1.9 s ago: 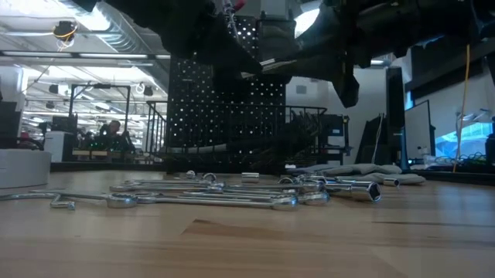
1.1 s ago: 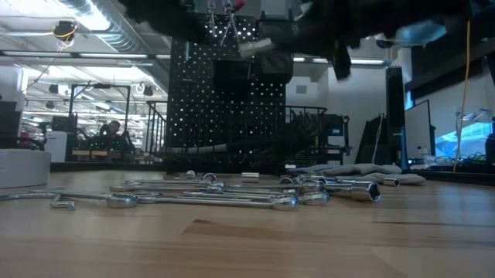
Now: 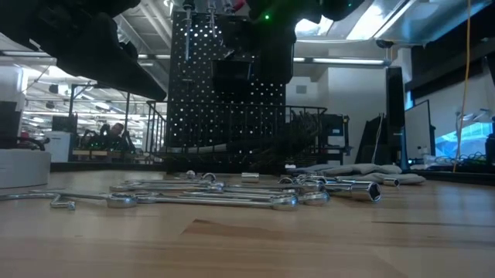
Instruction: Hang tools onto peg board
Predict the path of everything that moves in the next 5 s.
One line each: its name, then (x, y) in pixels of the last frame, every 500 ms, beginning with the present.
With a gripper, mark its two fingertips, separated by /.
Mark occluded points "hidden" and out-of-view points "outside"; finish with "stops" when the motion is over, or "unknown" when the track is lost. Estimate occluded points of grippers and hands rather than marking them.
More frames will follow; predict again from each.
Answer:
robot's left gripper: (163, 96)/(158, 92) (162, 96)/(157, 92) (163, 97)/(158, 93) (149, 98)/(140, 94) (162, 95)/(155, 91) (171, 79)/(164, 72) (166, 68)/(157, 59) (171, 72)/(164, 63) (171, 73)/(163, 65) (170, 76)/(162, 69) (169, 77)/(162, 69)
robot's right gripper: (235, 40)/(239, 40) (229, 42)/(244, 41) outside outside outside (373, 37)/(356, 45) (350, 98)/(340, 96) (346, 153)/(338, 149) (347, 171)/(337, 166) (338, 179)/(333, 175) (332, 176)/(328, 173)

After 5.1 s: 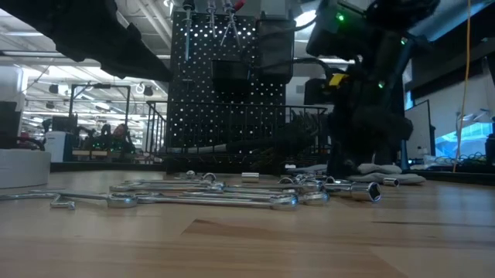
chrome socket: (333, 179) (325, 173) (316, 167) (303, 144) (287, 110) (271, 76) hidden hidden hidden hidden hidden
robot's left gripper: (169, 77)/(162, 69) (167, 82)/(159, 75) (166, 83)/(159, 76) (166, 83)/(159, 76) (165, 84)/(158, 78) (165, 85)/(158, 78) (166, 85)/(159, 78) (168, 86)/(161, 80) (167, 87)/(161, 81) (163, 91)/(156, 84) (164, 90)/(158, 84)
robot's right gripper: (332, 172)/(328, 168) (318, 156)/(316, 151) (314, 170)/(314, 168) (302, 174)/(303, 171) (303, 175)/(303, 174) (261, 71)/(262, 70) (232, 16)/(235, 16) (234, 36)/(238, 35) (234, 39)/(244, 38) outside (358, 50)/(349, 56)

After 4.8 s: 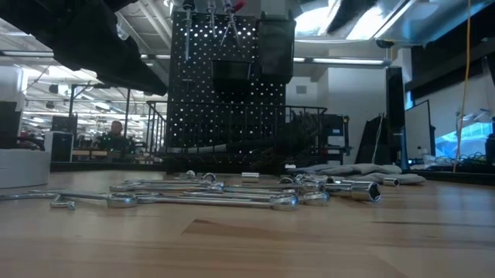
small chrome socket: (391, 182) (391, 182) (391, 182) (392, 182) (393, 182) (394, 181) (390, 164) (354, 107) (318, 51) hidden hidden
robot's right gripper: (334, 14)/(328, 22) (384, 122)/(384, 121) (383, 165)/(393, 165) (382, 173)/(393, 173) (387, 176)/(392, 176) (390, 177)/(393, 177) (388, 162)/(390, 163) (354, 107)/(356, 109) (314, 34)/(315, 37) outside outside

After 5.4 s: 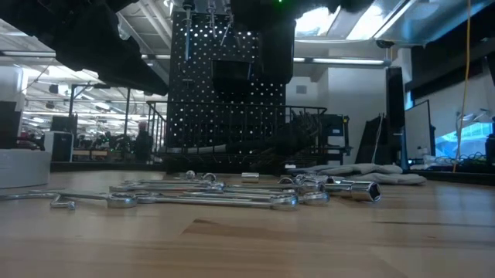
wide chrome socket: (209, 179) (209, 179) (209, 179) (209, 179) (209, 179) (209, 179) (209, 179) (209, 179) (210, 178) (215, 153) (223, 105)
robot's left gripper: (166, 90)/(160, 84) (166, 90)/(160, 84) (165, 91)/(159, 85) (164, 91)/(159, 84) (197, 69)/(196, 59) (207, 126)/(214, 121) (208, 165)/(215, 167) (207, 174)/(214, 177) (210, 176)/(213, 178) (209, 168)/(211, 169) (227, 78)/(229, 75)
robot's right gripper: (232, 19)/(235, 20) (234, 39)/(237, 39) (237, 41)/(247, 41) outside/(270, 3) (350, 16)/(345, 23) (331, 54)/(331, 56) (333, 57)/(332, 62) (336, 62)/(335, 66) (338, 64)/(336, 68) stops

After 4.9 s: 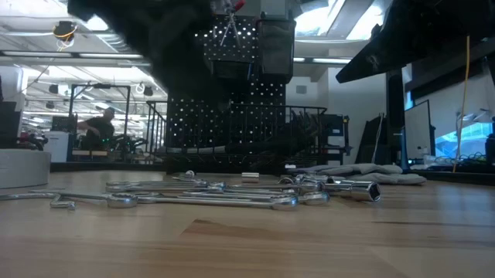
robot's left gripper: (222, 103)/(224, 101) (231, 29)/(237, 26) (223, 45)/(229, 44) (222, 49)/(231, 47) (207, 32)/(215, 24) (198, 55)/(204, 44) (239, 99)/(246, 90) (250, 142)/(255, 140) (251, 164)/(256, 170) (248, 183)/(250, 185) (248, 184)/(249, 185)

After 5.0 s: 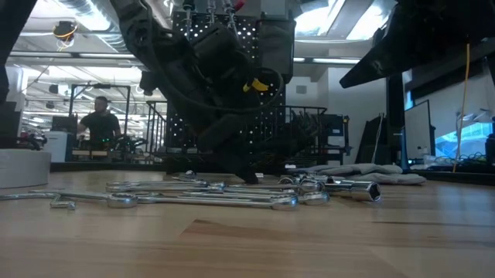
short chrome socket: (254, 178) (264, 117) (236, 12) hidden hidden hidden hidden hidden hidden hidden hidden
robot's left gripper: (248, 184)/(249, 185) (261, 120)/(262, 120) (234, 17)/(237, 15) (225, 46)/(229, 46) (225, 40)/(234, 38) (212, 13)/(210, 1) (166, 88)/(161, 77) (167, 101)/(163, 92) stops
robot's right gripper: (342, 72)/(340, 74) (344, 74)/(342, 77) (344, 74)/(342, 77) (344, 74)/(342, 76) (344, 74)/(342, 76) (347, 76)/(344, 79) (358, 114)/(351, 113) (358, 156)/(350, 156) (355, 182)/(346, 178) (351, 193)/(349, 192) (343, 175)/(341, 175)

